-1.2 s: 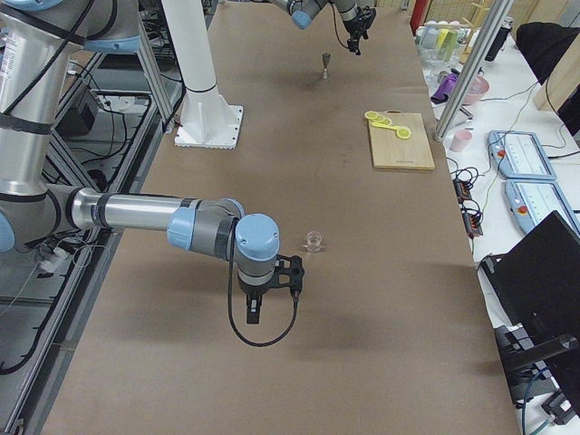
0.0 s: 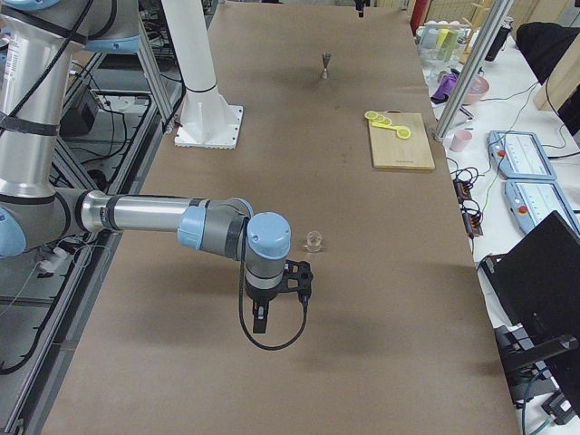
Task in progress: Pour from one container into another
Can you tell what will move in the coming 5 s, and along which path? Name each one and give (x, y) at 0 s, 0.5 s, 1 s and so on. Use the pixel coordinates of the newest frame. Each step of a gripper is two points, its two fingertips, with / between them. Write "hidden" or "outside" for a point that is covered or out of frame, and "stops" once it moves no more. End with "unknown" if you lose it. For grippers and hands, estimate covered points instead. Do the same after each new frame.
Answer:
robot's left gripper: (366, 9)/(359, 20) outside/(333, 2) outside outside outside stops
robot's right gripper: (260, 294)/(259, 327) (254, 293)/(249, 328) (253, 289)/(248, 324) (252, 291)/(248, 324) stops

